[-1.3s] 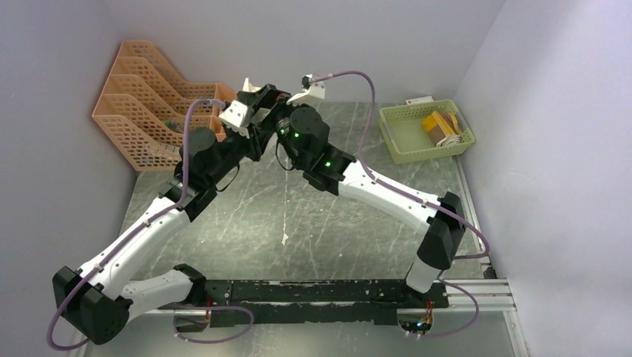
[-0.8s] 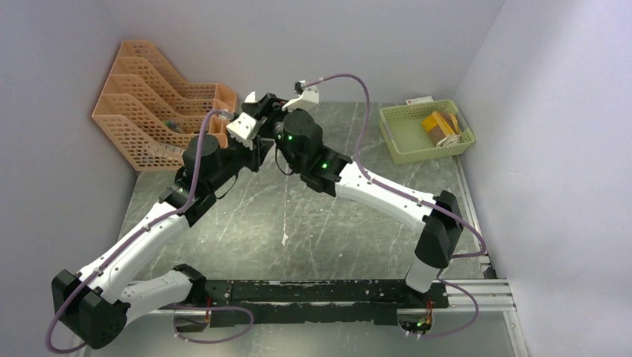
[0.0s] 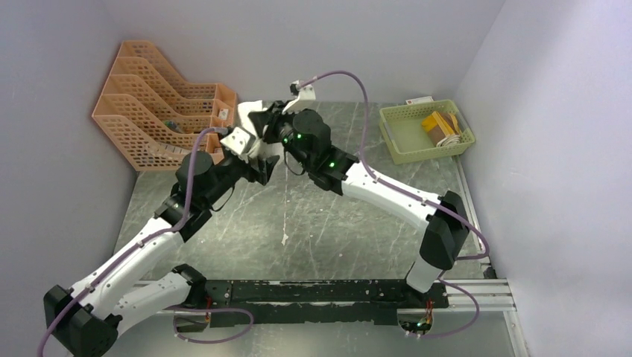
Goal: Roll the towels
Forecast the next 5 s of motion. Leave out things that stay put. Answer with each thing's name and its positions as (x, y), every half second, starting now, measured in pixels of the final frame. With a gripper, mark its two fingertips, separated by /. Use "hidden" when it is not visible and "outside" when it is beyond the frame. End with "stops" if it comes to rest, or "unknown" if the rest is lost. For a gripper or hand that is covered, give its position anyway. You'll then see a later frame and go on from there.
white towel: (257, 128) (353, 87) (381, 101) (410, 114) (420, 124) (417, 132) (416, 137) stops
robot's left gripper: (254, 138)/(278, 154) (251, 139)/(276, 161) (260, 158)/(280, 181) (265, 165)/(284, 187) (265, 165)/(284, 187) (265, 166)/(284, 187) (264, 167)/(283, 188) (263, 168)/(282, 189) (260, 172)/(279, 193) (259, 176)/(278, 197) (260, 177)/(279, 197)
robot's right gripper: (253, 114)/(257, 114) (340, 70)/(343, 69) (399, 101)/(402, 99) (411, 115)/(414, 114) (410, 113)/(413, 112) (405, 121)/(408, 120) (403, 125)/(413, 122) (406, 104)/(430, 95) (413, 102)/(414, 102) (393, 132)/(394, 132) (410, 142)/(411, 142)

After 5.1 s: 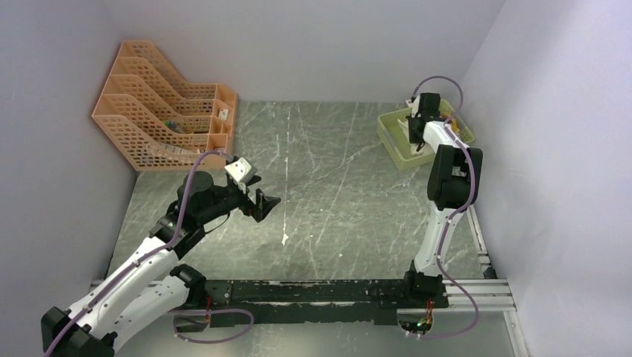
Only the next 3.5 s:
robot's left gripper: (260, 178)/(279, 198) (260, 177)/(279, 197) (256, 163)/(276, 184) (238, 126)/(266, 140) (223, 141)/(252, 146) (226, 142)/(250, 146) (220, 142)/(248, 144) (212, 141)/(238, 142)
robot's right gripper: (416, 141)/(417, 141) (421, 134)/(422, 134) (412, 96)/(440, 97) (367, 120)/(396, 118) (357, 151)/(385, 149) (352, 149)/(381, 145) (358, 147)/(387, 146) (363, 142)/(391, 144)

